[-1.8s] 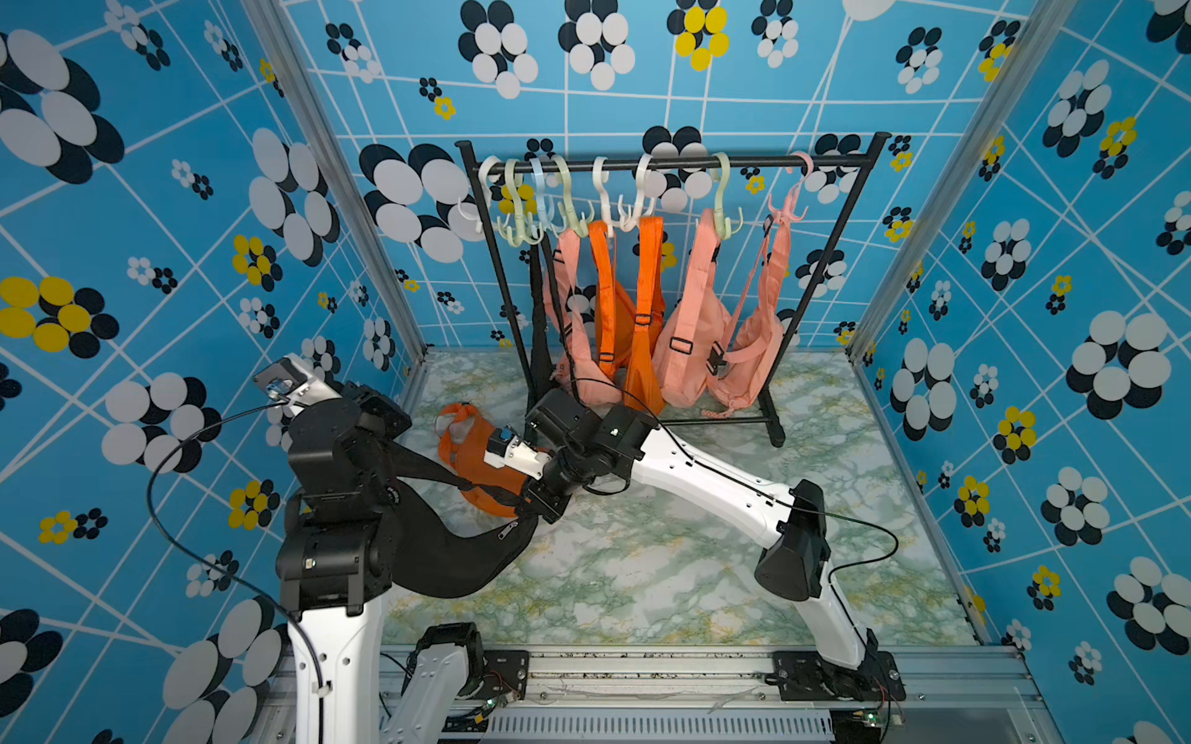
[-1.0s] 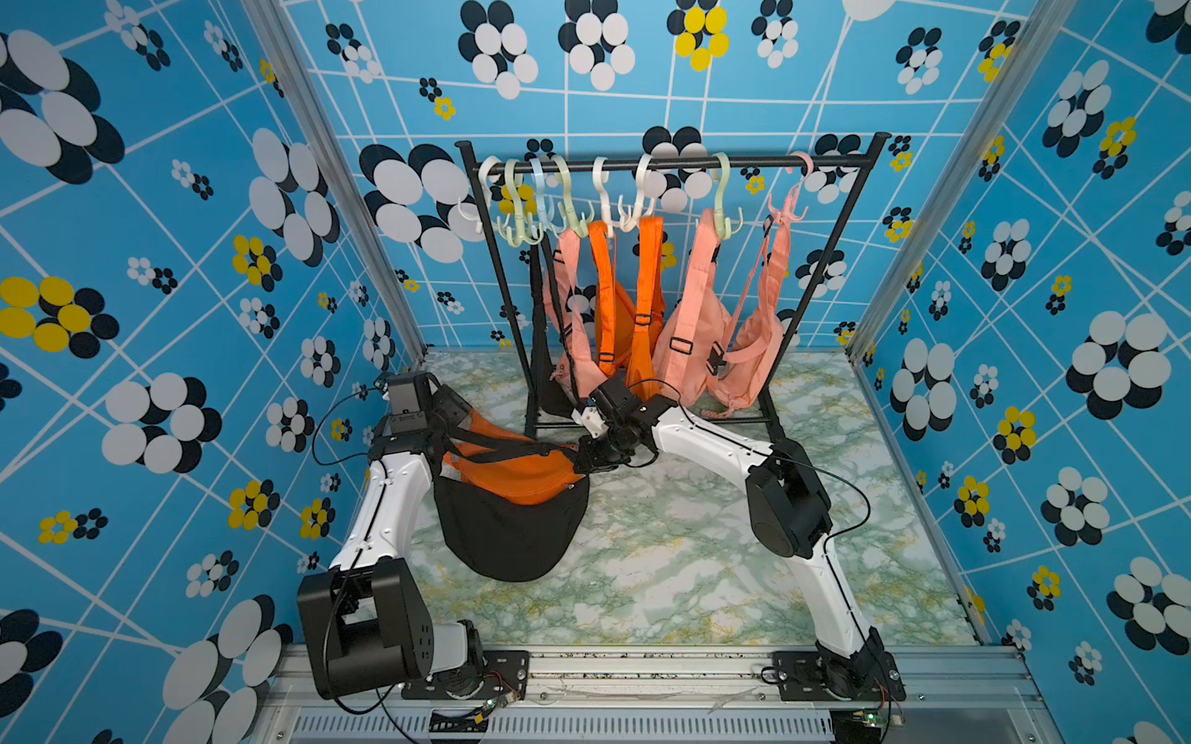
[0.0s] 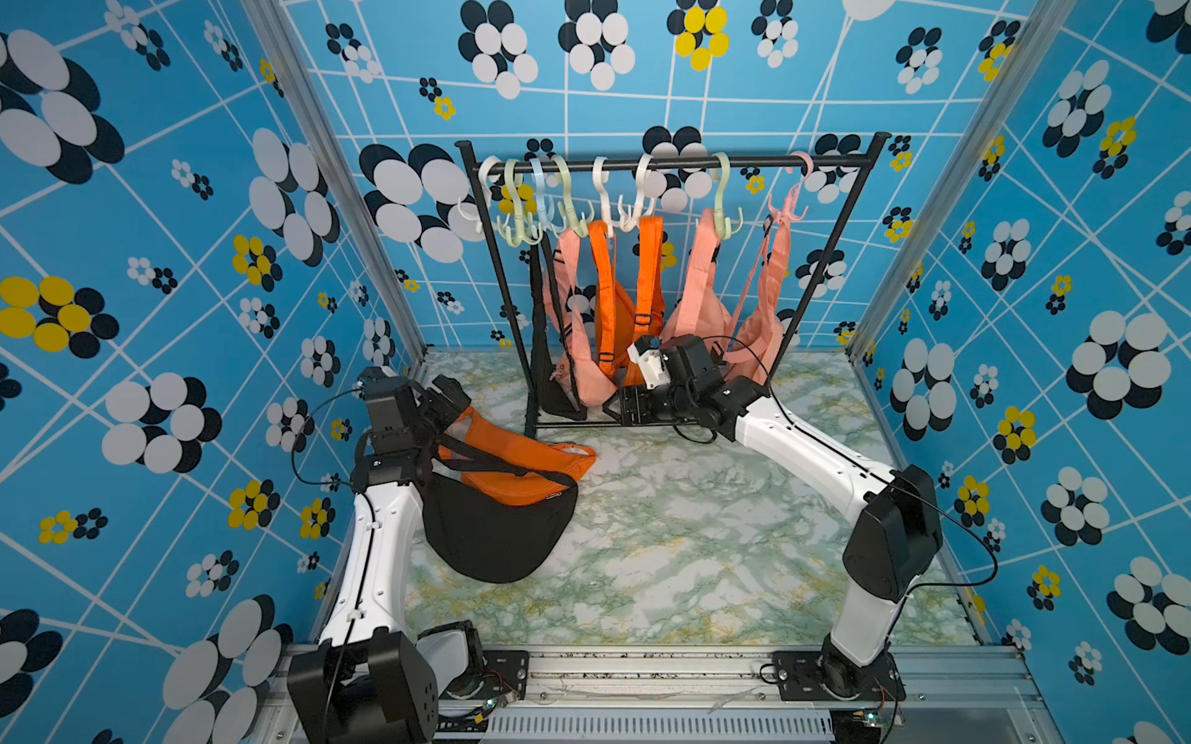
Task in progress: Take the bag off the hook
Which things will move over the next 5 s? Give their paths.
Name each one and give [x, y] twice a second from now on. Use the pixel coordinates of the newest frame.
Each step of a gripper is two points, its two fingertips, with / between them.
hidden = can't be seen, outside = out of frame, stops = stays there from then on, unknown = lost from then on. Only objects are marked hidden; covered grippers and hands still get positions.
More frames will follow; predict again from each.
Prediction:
black sling bag: [549, 363] [549, 363] [549, 363] [549, 363] [549, 363] [549, 363] [550, 364] [554, 367] [545, 368] [531, 373] [531, 381]
robot's left gripper: [422, 413]/[456, 381] [472, 386]/[481, 353] [438, 387]/[465, 352] [434, 473]/[474, 445] [416, 466]/[461, 438] [445, 443]/[488, 419] [558, 369]/[602, 367] [578, 359]/[605, 357] [564, 359]/[566, 359] [514, 341]/[516, 340] [528, 344]/[530, 343]
robot's right gripper: [604, 407]/[632, 403] [604, 410]/[632, 406] [601, 413]/[629, 410] [593, 413]/[619, 411] [593, 416]/[620, 414] [593, 416]/[620, 413] [625, 408]/[654, 404] [648, 396]/[681, 393] [631, 389]/[662, 387] [561, 370]/[597, 357] [530, 371]/[557, 357]

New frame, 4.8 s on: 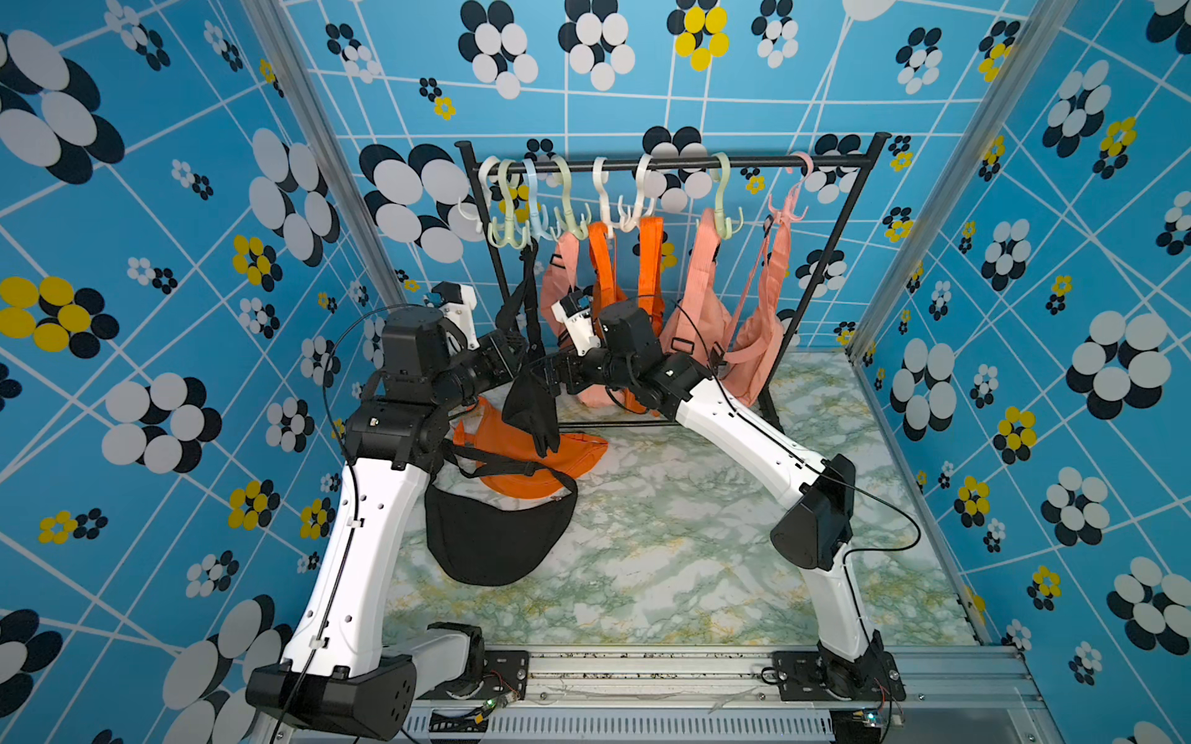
black sling bag: [530, 381] [532, 381] [534, 381] [539, 381] [554, 383] [572, 386] [597, 379] [608, 376] [612, 373] [600, 351] [579, 318]
robot's left gripper: [525, 343]/[527, 342] [523, 341]/[524, 340] [524, 341]/[526, 340] [537, 332]/[539, 331] [534, 333]/[538, 331] [481, 326]/[520, 311] [511, 324]/[548, 309] [533, 300]/[561, 291] [553, 287]/[554, 286] [549, 250]/[551, 249] [508, 175]/[508, 174]
robot's right gripper: [526, 369]/[560, 353] [538, 388]/[569, 373] [549, 399]/[579, 383] [526, 394]/[538, 387] [532, 387]/[533, 387] [567, 364]/[568, 363] [614, 343]/[615, 342] [633, 339]/[634, 338] stops

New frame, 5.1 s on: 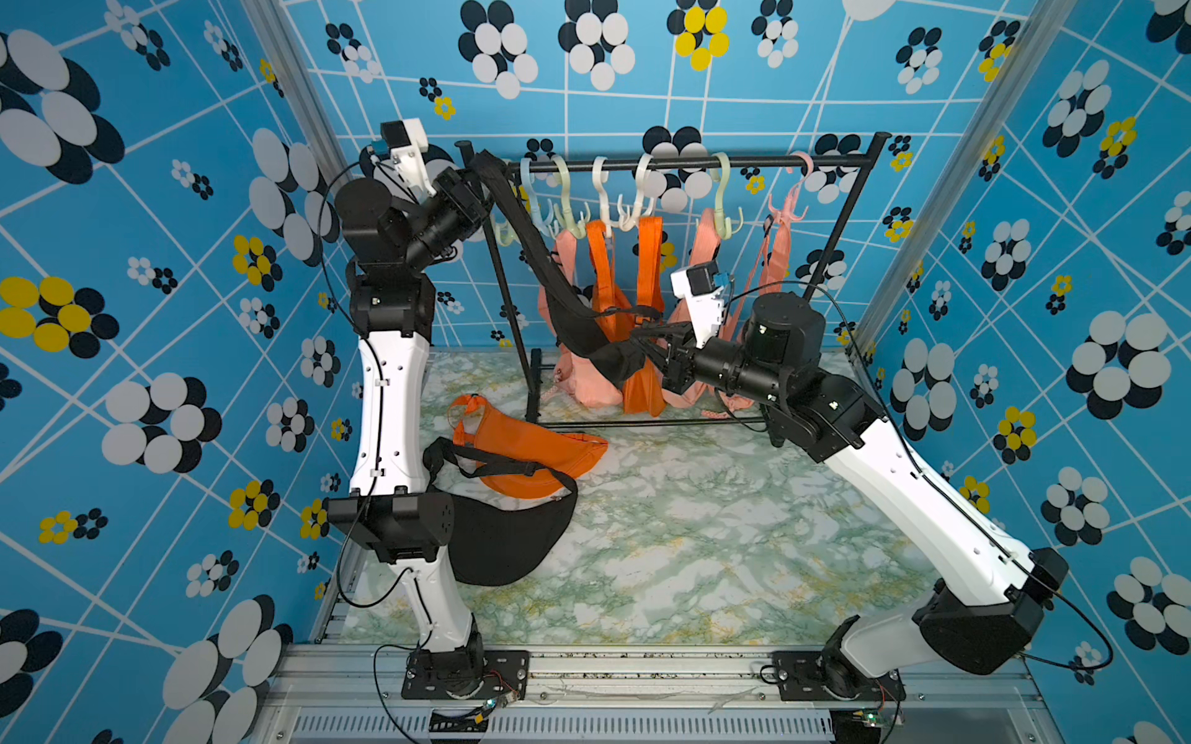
black sling bag: [499, 528] [499, 528] [499, 528] [499, 528] [499, 528] [499, 528] [499, 521] [498, 513] [497, 505] stops
black sling bag: [575, 311] [558, 393] [494, 503] [492, 552] [501, 573] [498, 583] [492, 562] [478, 555] [461, 555] stops
robot's left gripper: [509, 172]/[509, 171] [501, 309]/[504, 308] [324, 420]/[328, 417] [318, 477]/[322, 474] [330, 490]/[334, 486] [350, 495]/[351, 494] [367, 470]/[368, 469] [388, 418]/[389, 418] [337, 441]/[353, 423] [352, 443]/[389, 404] [471, 392]/[515, 375]
robot's right gripper: [632, 335]/[633, 334] [635, 365]/[636, 364] [569, 485]/[570, 484] [581, 534]/[582, 533] [580, 547]/[581, 546] [571, 542]/[572, 541] [561, 531]/[562, 530] [582, 497]/[583, 497] [563, 526]/[569, 521] [554, 511]/[575, 497] [612, 427]/[637, 417]

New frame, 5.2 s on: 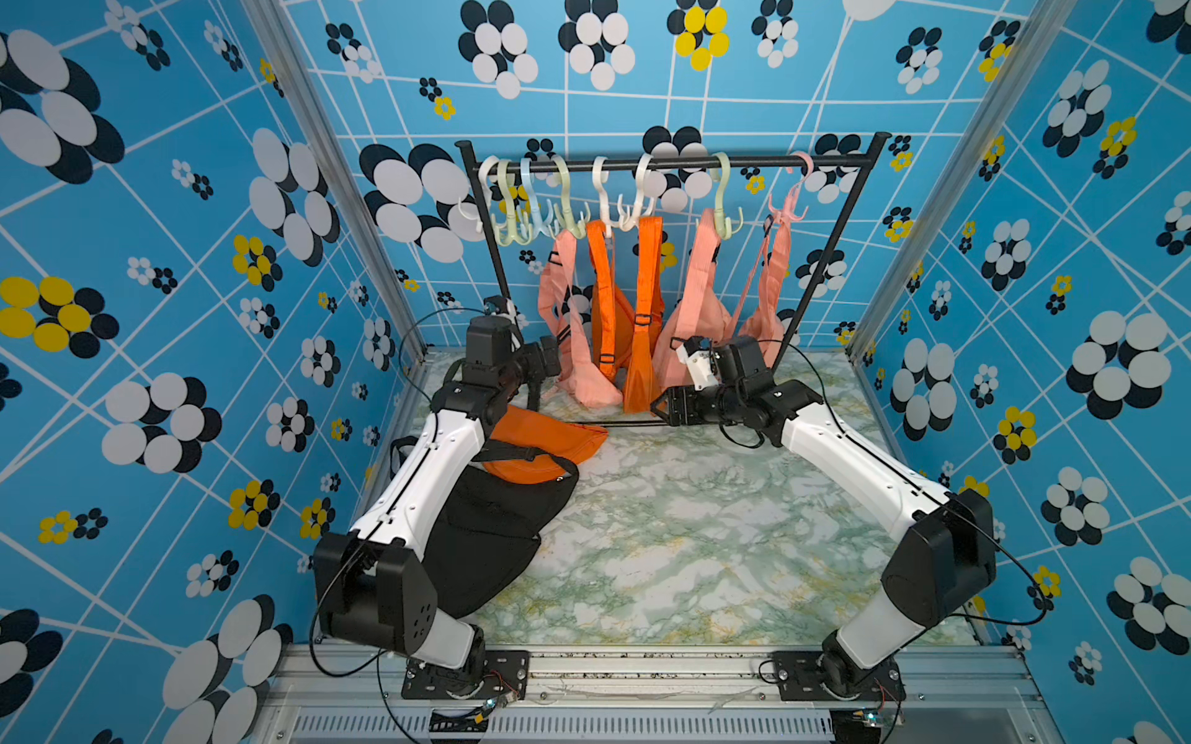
pink sling bag: [579, 344] [585, 347] [594, 374] [605, 398] [626, 388] [642, 380] [643, 382] [648, 378] [659, 373] [668, 372] [643, 324]
pale green hook: [568, 201] [568, 201] [567, 203] [568, 205] [578, 205] [587, 205] [590, 205] [591, 204] [595, 203] stops
robot's left gripper: [512, 351]/[556, 343] [591, 336]/[602, 336] [586, 331]/[587, 331] [604, 342]/[605, 342] [555, 320]/[599, 317] [538, 322]/[581, 313] [557, 305]/[588, 298] [556, 305]/[581, 300] [557, 307]/[601, 308] [574, 304]/[574, 304] [566, 265]/[567, 265]
robot's right gripper: [651, 408]/[677, 405] [654, 408]/[680, 408] [638, 391]/[666, 389] [586, 377]/[616, 363] [611, 380]/[612, 380] [650, 359]/[651, 358] [650, 356]/[651, 356] [653, 355]/[654, 355] [671, 340]/[671, 340] [687, 344]/[687, 344] [672, 287]/[672, 287]

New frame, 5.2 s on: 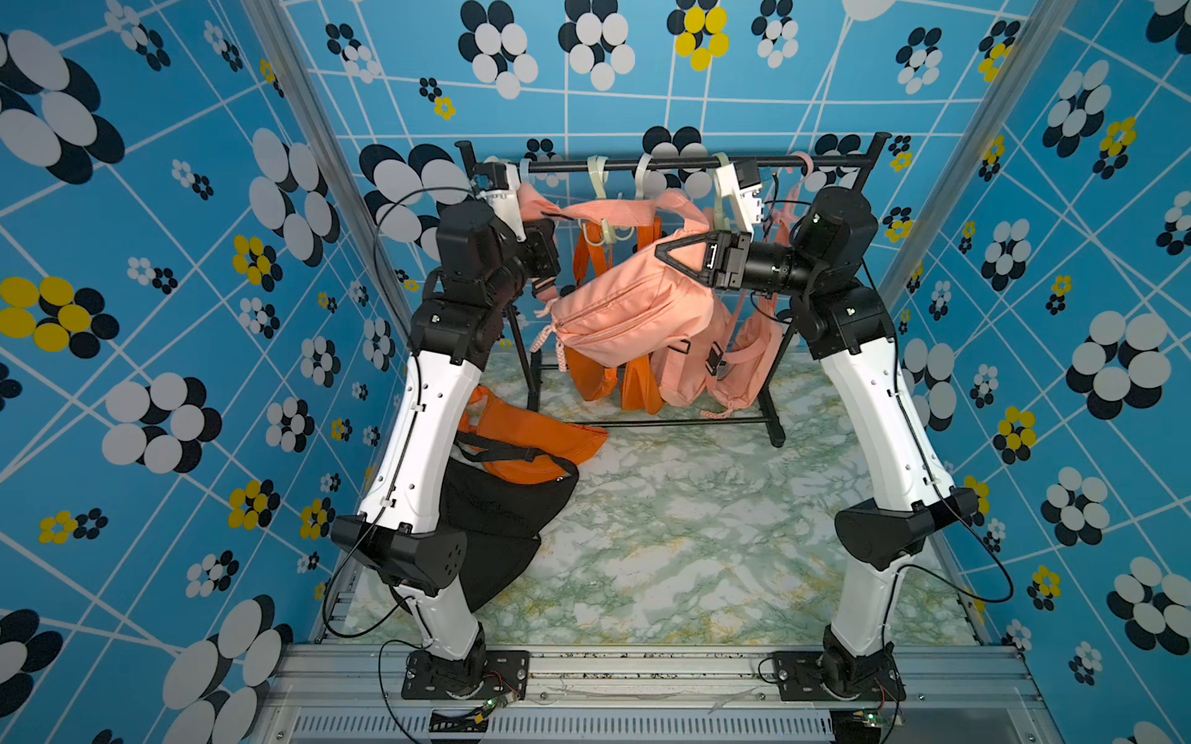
pink sling bag: [629, 299] [626, 307] [629, 297] [651, 235] [666, 230] [715, 238] [662, 291] [627, 311] [632, 312] [672, 305] [718, 298]
pale green hook: [599, 201] [587, 202] [581, 202] [595, 205] [597, 221] [597, 215] [565, 219] [550, 222] [561, 223] [594, 220] [633, 216]
robot's left gripper: [552, 222]/[552, 222] [521, 217]/[521, 217] [528, 183]/[529, 183] [533, 131]/[534, 131] [565, 173]/[565, 173] [549, 197]/[549, 197] [536, 252]/[536, 252] [538, 287]/[545, 286] [502, 286]/[543, 277] [458, 295]/[503, 280] [527, 284]/[573, 287]
robot's right gripper: [658, 251]/[657, 251] [646, 313]/[646, 313] [667, 296]/[669, 295] [715, 211]/[717, 210] [729, 203]/[731, 203] [808, 194]/[810, 194] [708, 270]/[710, 269] [635, 321]/[636, 321] [645, 335]/[646, 334] [752, 315]/[755, 315] [804, 299]/[806, 299]

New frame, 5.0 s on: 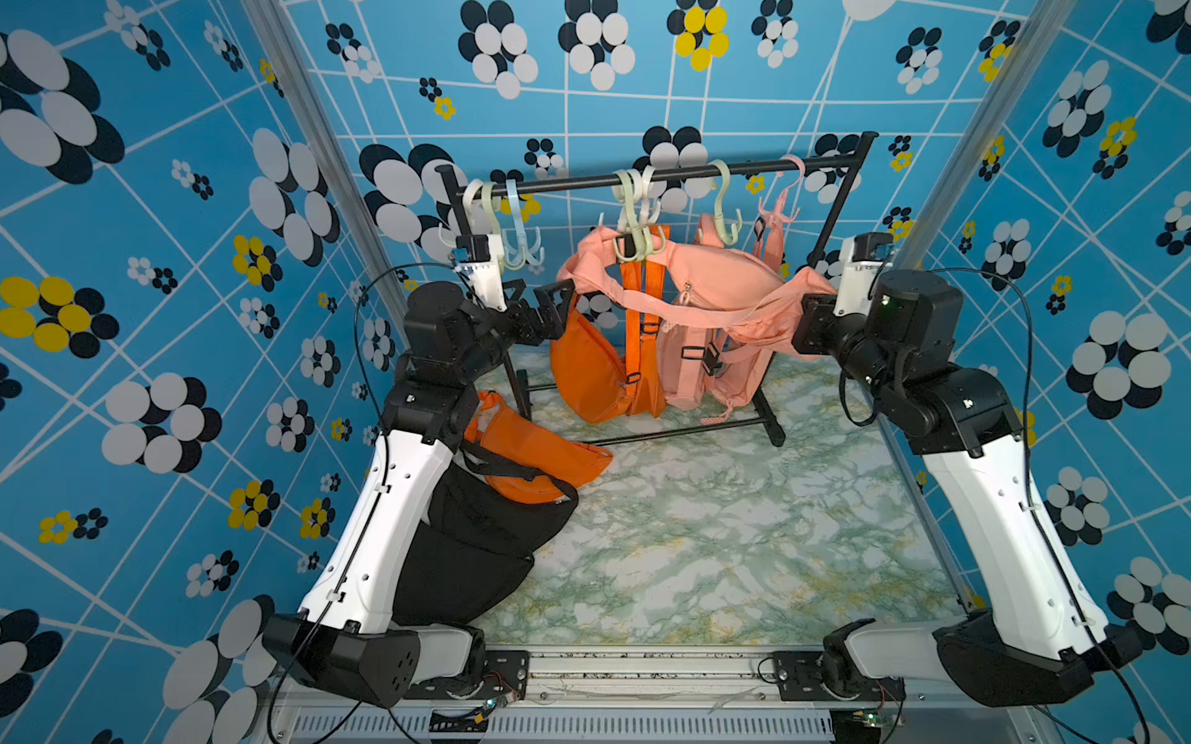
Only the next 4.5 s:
pink sling bag: [718, 298] [720, 306] [706, 313] [700, 317] [662, 326] [597, 333] [619, 340] [621, 345] [612, 340] [582, 350]
robot's left gripper: [527, 284]/[573, 287] [546, 332]/[588, 345] [569, 254]/[613, 262] [599, 252]/[600, 252] [574, 186]/[575, 186] [584, 201]/[585, 201] [615, 226]/[616, 226] [622, 232]/[623, 232] [584, 200]/[585, 201] [566, 202]/[567, 202]
robot's right gripper: [804, 299]/[806, 299] [795, 299]/[797, 299] [769, 306]/[771, 306] [769, 311]/[771, 311] [730, 323]/[735, 322] [733, 300]/[755, 295] [664, 236]/[684, 236] [634, 226]/[643, 232] [630, 229]/[632, 231] [631, 229]/[632, 234]

